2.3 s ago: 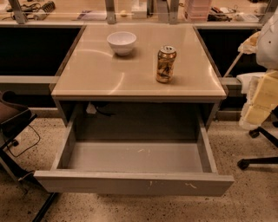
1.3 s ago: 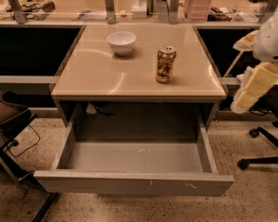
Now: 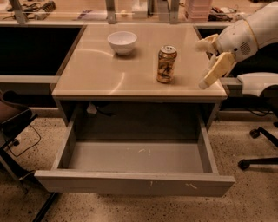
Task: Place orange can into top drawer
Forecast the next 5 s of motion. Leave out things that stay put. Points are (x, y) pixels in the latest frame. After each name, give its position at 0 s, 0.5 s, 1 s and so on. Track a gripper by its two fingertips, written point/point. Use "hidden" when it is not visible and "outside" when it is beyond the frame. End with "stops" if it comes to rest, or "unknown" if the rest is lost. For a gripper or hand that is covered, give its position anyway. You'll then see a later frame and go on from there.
orange can: (166, 64) (166, 64) (166, 64) (166, 64) (166, 64) (166, 64) (166, 64) (166, 65) (166, 65) (182, 59) (200, 34)
robot gripper: (202, 85)/(196, 46) (196, 76)/(190, 38) (190, 66)/(184, 29) (182, 67)/(177, 36) (175, 69)/(170, 43) (172, 71)/(171, 46) (167, 69)/(169, 49) (162, 65)/(166, 51) (162, 64)/(166, 52) (178, 59)/(182, 44) (194, 39)/(203, 16)

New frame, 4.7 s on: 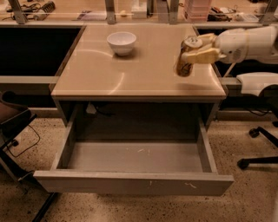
orange can: (188, 56) (203, 35) (210, 36) (208, 43) (204, 77) (201, 104) (199, 107) (175, 128) (156, 147) (153, 146) (152, 146)
robot gripper: (183, 57)/(188, 41) (195, 41)/(205, 16) (200, 46)/(213, 15) (198, 53)/(210, 22) (194, 88)/(204, 58) (190, 115)/(201, 87) (187, 118)/(198, 90) (166, 138)/(173, 114) (149, 158)/(153, 138) (146, 158)/(151, 139) (145, 158)/(150, 139)

